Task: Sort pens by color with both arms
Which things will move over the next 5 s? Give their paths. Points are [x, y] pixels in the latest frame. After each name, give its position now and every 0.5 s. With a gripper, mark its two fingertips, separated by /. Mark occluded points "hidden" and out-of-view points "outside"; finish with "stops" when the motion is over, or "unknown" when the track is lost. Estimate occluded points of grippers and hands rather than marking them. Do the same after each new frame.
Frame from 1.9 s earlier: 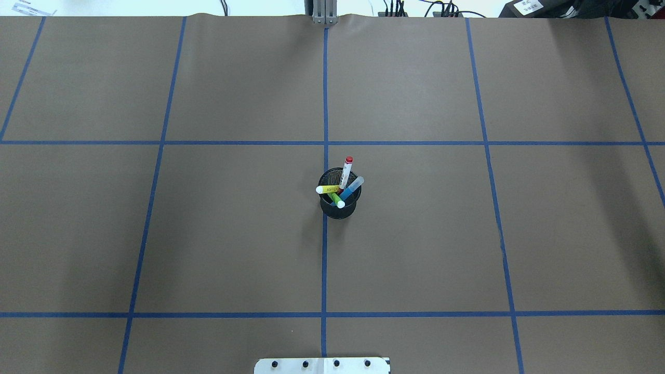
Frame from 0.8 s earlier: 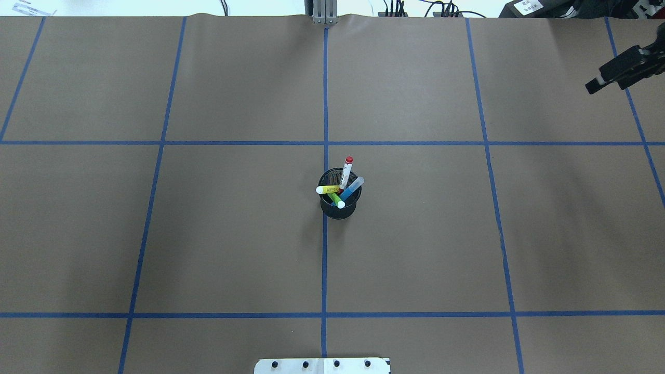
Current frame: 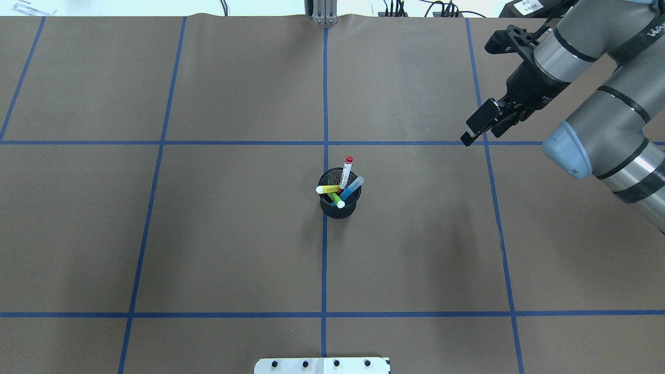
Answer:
robot's right gripper: [465, 142]/[493, 134] [419, 156]/[450, 150] [380, 165]/[413, 162] [362, 169]/[396, 170] [349, 169]/[383, 173] [344, 179]/[377, 184] [344, 181]/[370, 185] [344, 178]/[368, 181] [343, 177]/[365, 180] [344, 178]/[363, 180] [343, 181]/[360, 183]

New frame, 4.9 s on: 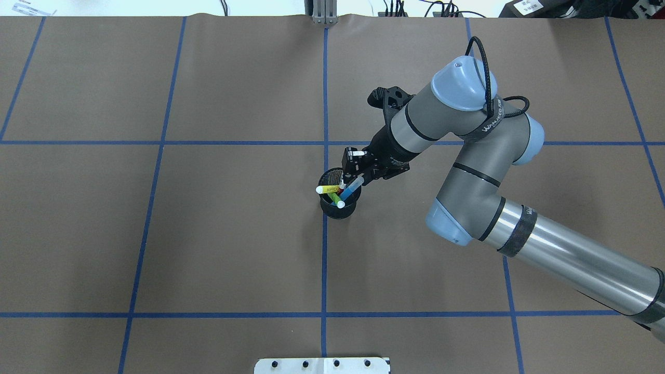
blue pen: [350, 191] [348, 192] [347, 192] [347, 192] [346, 193] [345, 193] [344, 194] [346, 192] [353, 184] [371, 133] [381, 86]
robot's right gripper: [344, 180]/[360, 182] [342, 184]/[358, 186] [341, 184]/[356, 186] [339, 184]/[356, 185] [338, 183]/[354, 185] [342, 184]/[352, 185] [344, 185]/[350, 185] [349, 178]/[356, 179] [367, 159]/[374, 161] [393, 101]/[401, 104] [387, 69]/[394, 71]

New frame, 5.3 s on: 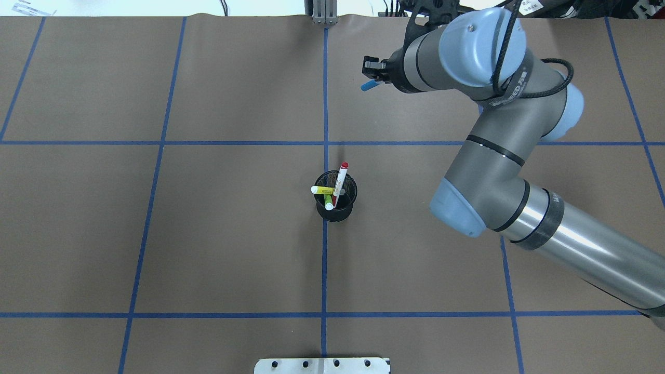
blue pen: [378, 81] hidden hidden hidden [358, 138] stops
robot's left gripper: outside outside outside outside [11, 23]/outside [103, 38]/[144, 17] [191, 70]/[235, 59] [270, 76]/[317, 71] [307, 104]/[352, 108] [321, 141]/[359, 151] [327, 150]/[357, 160]
robot's right gripper: [378, 76]/[386, 77] [370, 97]/[378, 97] [367, 101]/[374, 102] [361, 104]/[372, 105] [351, 108]/[385, 109] [374, 90]/[413, 90] [402, 73]/[441, 73] [420, 66]/[459, 66] [435, 61]/[474, 61] stops

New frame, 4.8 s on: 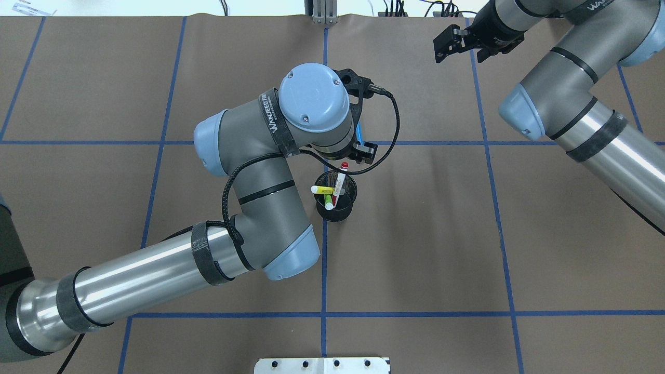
red and white marker: [340, 184] [340, 184] [340, 184] [341, 184] [347, 179] [349, 158] [340, 115] [341, 108] [343, 102] [347, 114] [341, 125]
robot's left gripper: [326, 148]/[359, 158] [331, 155]/[356, 165] [334, 164]/[354, 173] [341, 168]/[349, 172] [350, 164]/[357, 168] [357, 132]/[365, 135] [343, 82]/[351, 85] [338, 67]/[346, 69] [342, 74]/[350, 76] [342, 92]/[350, 92] [336, 103]/[343, 103]

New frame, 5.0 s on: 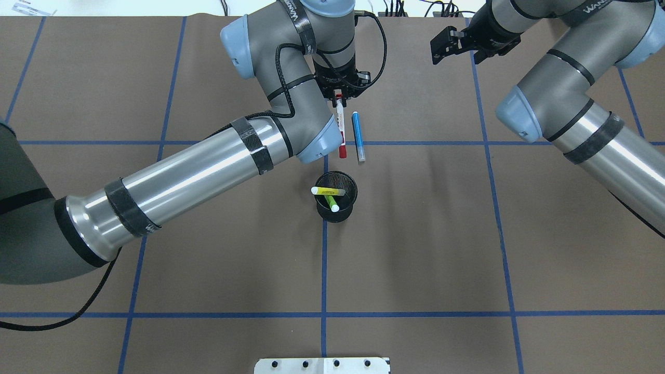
red and white marker: [341, 126] [343, 132] [344, 137] [345, 140] [345, 140] [345, 140] hidden hidden hidden hidden hidden
robot's left gripper: [336, 103]/[343, 103] [338, 109]/[345, 109] [340, 114]/[352, 113] [330, 109]/[356, 109] [287, 104]/[313, 105] [225, 103]/[252, 105] [183, 100]/[214, 101] [171, 103]/[202, 105] stops
robot's right gripper: [435, 61]/[473, 60] [433, 61]/[471, 61] [431, 61]/[470, 62] [421, 67]/[460, 71] [390, 89]/[432, 95] [342, 139]/[387, 145] [312, 183]/[356, 186] [308, 196]/[347, 196] [310, 196]/[342, 196] [313, 199]/[344, 197] [317, 201]/[343, 199]

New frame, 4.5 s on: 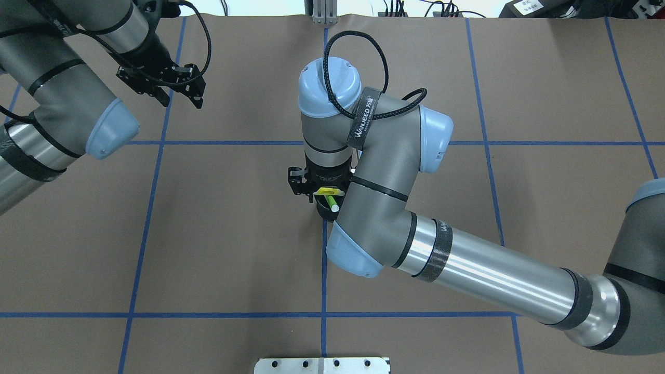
green pen: [330, 202] [330, 202] [330, 202] [330, 202] [330, 202] [330, 202] [339, 207] [347, 197] [339, 158] [316, 101] [323, 98]
robot's left gripper: [169, 104]/[199, 106] [168, 105]/[198, 107] [168, 105]/[198, 107] [168, 106]/[198, 108] [168, 106]/[198, 108] [168, 106]/[198, 108] [170, 107]/[200, 109] [171, 108]/[201, 109] [176, 111]/[206, 114] stops
robot's right gripper: [313, 199]/[344, 197] [317, 201]/[343, 199] [321, 202]/[338, 201] [321, 206]/[338, 204] [326, 208]/[335, 207] [324, 208]/[332, 207] [332, 214]/[341, 213] [344, 209]/[354, 208] [326, 143]/[336, 142] [310, 99]/[319, 98] [321, 99]/[329, 98]

